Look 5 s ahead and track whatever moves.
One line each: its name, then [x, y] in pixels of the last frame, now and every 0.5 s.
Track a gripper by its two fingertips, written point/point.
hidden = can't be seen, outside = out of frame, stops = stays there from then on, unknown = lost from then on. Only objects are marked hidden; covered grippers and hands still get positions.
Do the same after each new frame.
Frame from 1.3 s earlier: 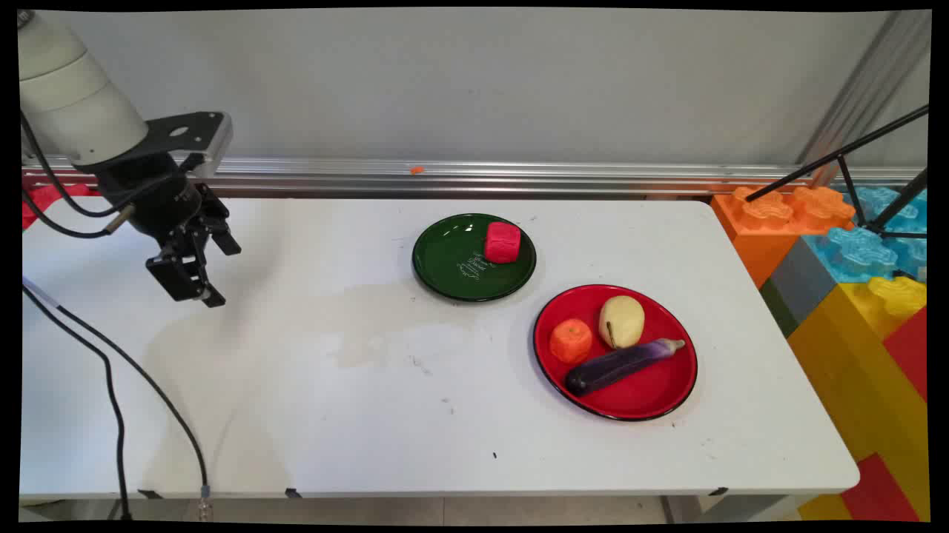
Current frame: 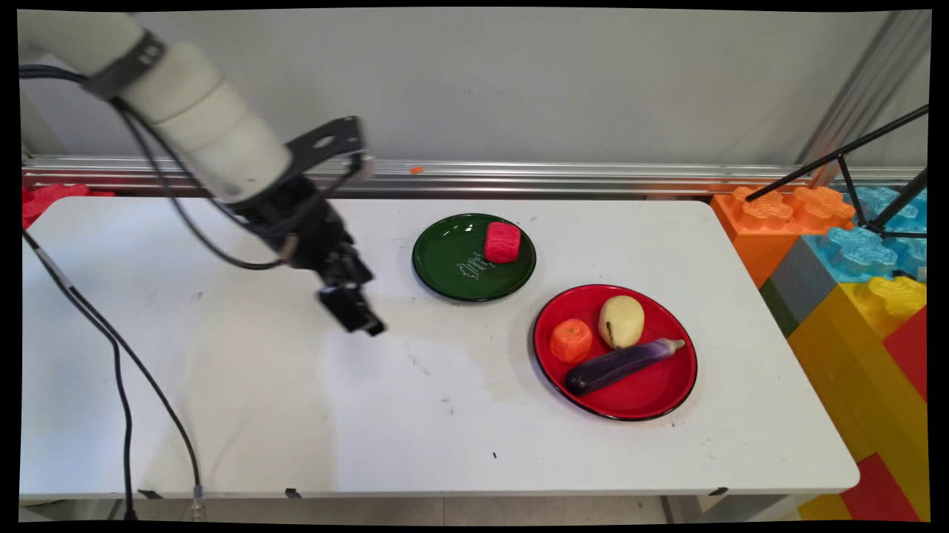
purple eggplant: [621, 364] [621, 364] [621, 364] [621, 364] [621, 364] [621, 364] [621, 364] [621, 364] [621, 364] [623, 363] [635, 346]
black robot gripper: [377, 329]/[365, 278] [471, 337]/[445, 288] [550, 346]/[517, 299] [590, 370]/[562, 323] [605, 384]/[576, 336] [617, 396]/[587, 348] [627, 406]/[598, 357] [634, 407]/[603, 358] [634, 405]/[605, 359] [622, 390]/[607, 362] [632, 373]/[615, 345]

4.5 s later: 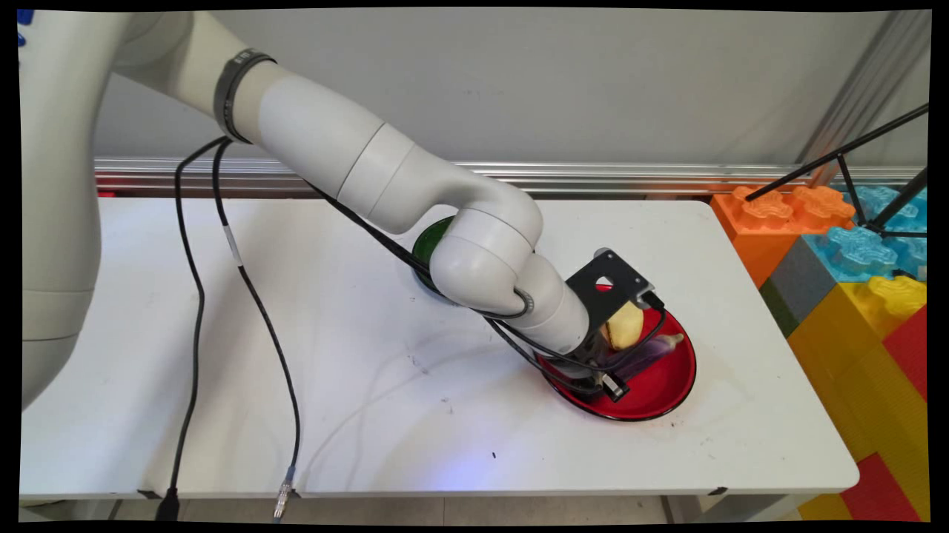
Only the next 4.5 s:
purple eggplant: [623, 364] [634, 348] [636, 336] [625, 334] [614, 331] [573, 342] [519, 348] [465, 338] [451, 336] [448, 336]
black robot gripper: [621, 391]/[607, 363] [632, 374]/[615, 346] [628, 361]/[612, 333] [605, 354]/[591, 327] [582, 347]/[570, 320] [531, 353]/[531, 326] [476, 354]/[483, 328] [431, 343]/[439, 319] [418, 342]/[427, 318] [416, 342]/[425, 318]

